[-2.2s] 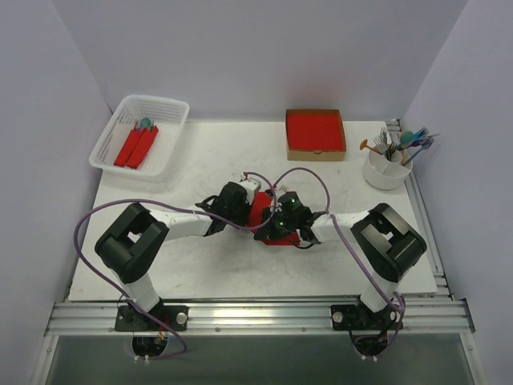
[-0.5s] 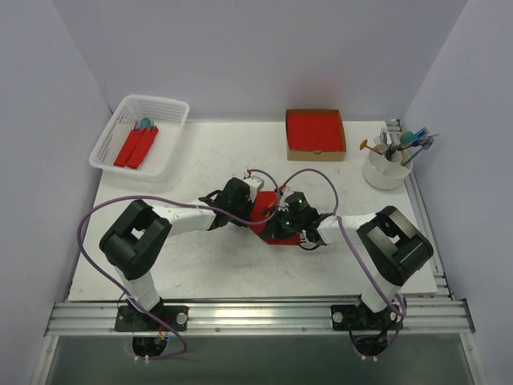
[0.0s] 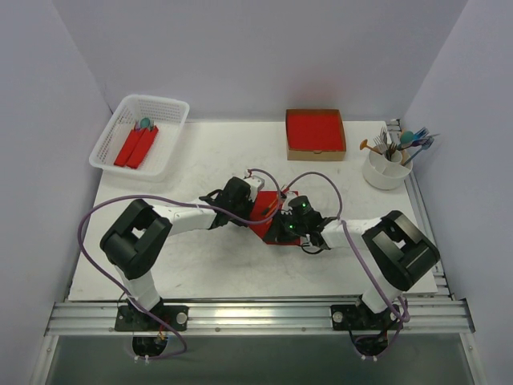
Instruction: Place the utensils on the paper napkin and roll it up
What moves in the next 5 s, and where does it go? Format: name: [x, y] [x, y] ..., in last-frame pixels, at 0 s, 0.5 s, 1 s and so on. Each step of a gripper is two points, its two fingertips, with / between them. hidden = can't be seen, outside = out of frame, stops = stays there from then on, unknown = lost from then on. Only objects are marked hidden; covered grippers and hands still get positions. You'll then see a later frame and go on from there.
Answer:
robot's left gripper: [247, 219]/[247, 219] [247, 219]/[247, 219] [248, 220]/[248, 220] [247, 224]/[247, 224] [246, 220]/[252, 223] [248, 223]/[254, 226] [253, 219]/[259, 222] [254, 223]/[260, 226] stops
robot's right gripper: [264, 239]/[266, 239] [271, 245]/[273, 245] [289, 233]/[298, 234] [298, 232]/[313, 238] [297, 241]/[310, 246] [295, 236]/[305, 240] [295, 236]/[302, 238] [295, 238]/[303, 241] [297, 239]/[299, 240] [287, 222]/[289, 223] [283, 217]/[285, 217]

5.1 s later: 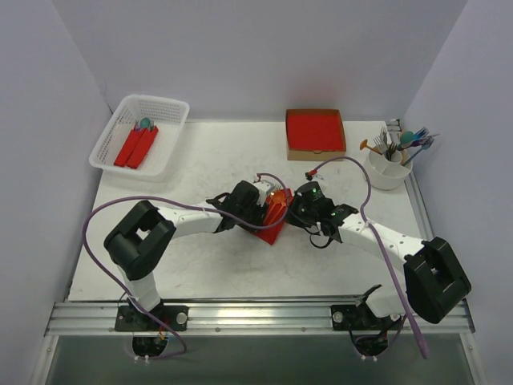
robot's right gripper: [283, 217]/[285, 217] [286, 219]/[288, 220] [290, 225]/[293, 225] [291, 224]/[293, 225] [286, 221]/[294, 223] [274, 222]/[284, 222] [267, 229]/[275, 228] [262, 232]/[269, 231] stops

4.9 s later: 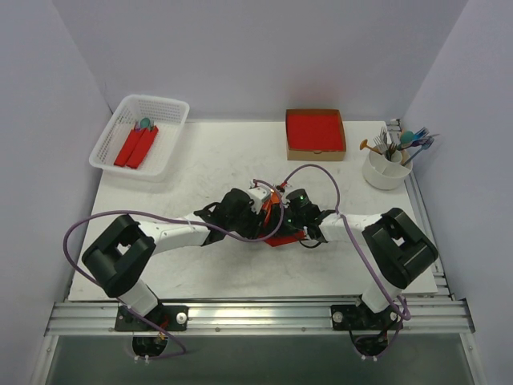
red paper napkin: [274, 217] [274, 217] [274, 217] [274, 217] [274, 217] [274, 217] [271, 217] [267, 215] [265, 213] stops
robot's right gripper: [263, 232]/[268, 232] [263, 232]/[269, 231] [269, 222]/[278, 222] [291, 224]/[304, 226] [299, 236]/[310, 238] [295, 232]/[306, 234] [294, 230]/[297, 231] [283, 219]/[286, 219] [280, 210]/[282, 211] [275, 207]/[277, 207] [273, 204]/[274, 205]

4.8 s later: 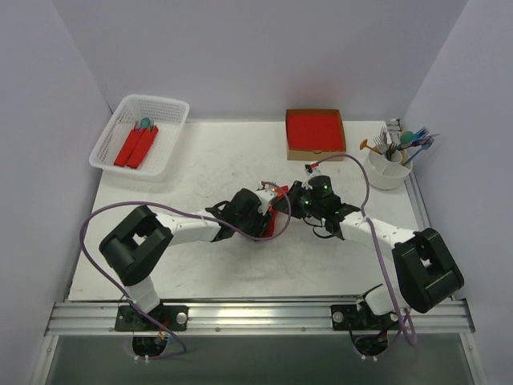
robot's left gripper: [256, 226]/[265, 233] [257, 228]/[265, 234] [257, 228]/[266, 234] [257, 229]/[266, 234] [253, 229]/[262, 234] [248, 223]/[255, 226] [245, 225]/[251, 228] [245, 227]/[251, 229] [245, 227]/[251, 229] [245, 221]/[251, 224] [246, 221]/[252, 224]
robot's right gripper: [274, 206]/[275, 207] [270, 206]/[272, 207] [264, 207]/[266, 207] [260, 204]/[261, 205] [259, 203]/[261, 204] [259, 203]/[261, 203] [258, 203]/[259, 203] [253, 205]/[255, 205] [253, 210]/[255, 210] [250, 208]/[254, 210] [246, 204]/[253, 207]

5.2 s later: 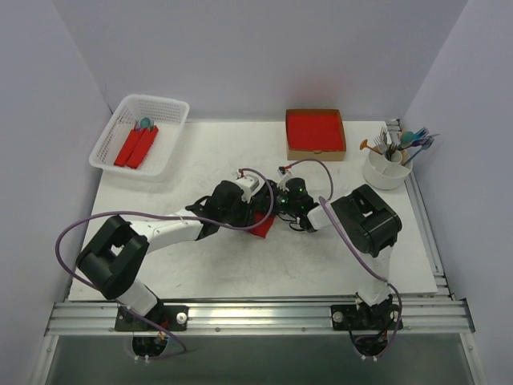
robot's right gripper: [245, 203]/[253, 207] [245, 203]/[252, 206] [247, 202]/[254, 206] [261, 206]/[264, 208] [259, 226]/[261, 226] [261, 235]/[263, 236] [261, 230]/[262, 230] stops

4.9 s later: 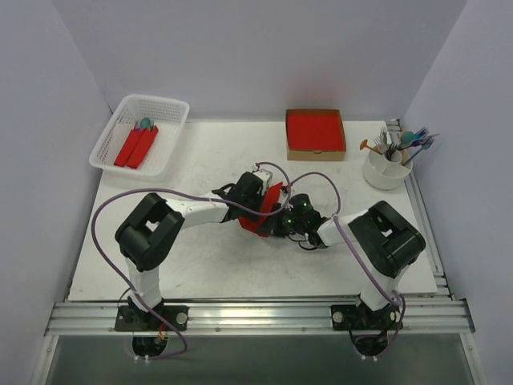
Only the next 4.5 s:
red paper napkin: [261, 210] [261, 210] [262, 210] [262, 210] [262, 212] [262, 216] [262, 222] [259, 229] stops
robot's left gripper: [253, 212]/[258, 214] [254, 212]/[258, 213] [254, 211]/[258, 212] [254, 211]/[258, 213] [254, 212]/[257, 213] [254, 213]/[258, 214] [255, 225]/[259, 226] [253, 233]/[256, 235] stops
robot's right gripper: [257, 230]/[259, 230] [275, 206]/[277, 206] [275, 209]/[277, 210] [275, 210]/[277, 210] [272, 209]/[274, 209] [274, 208]/[277, 208] [273, 211]/[275, 211] [271, 222]/[273, 222] stops

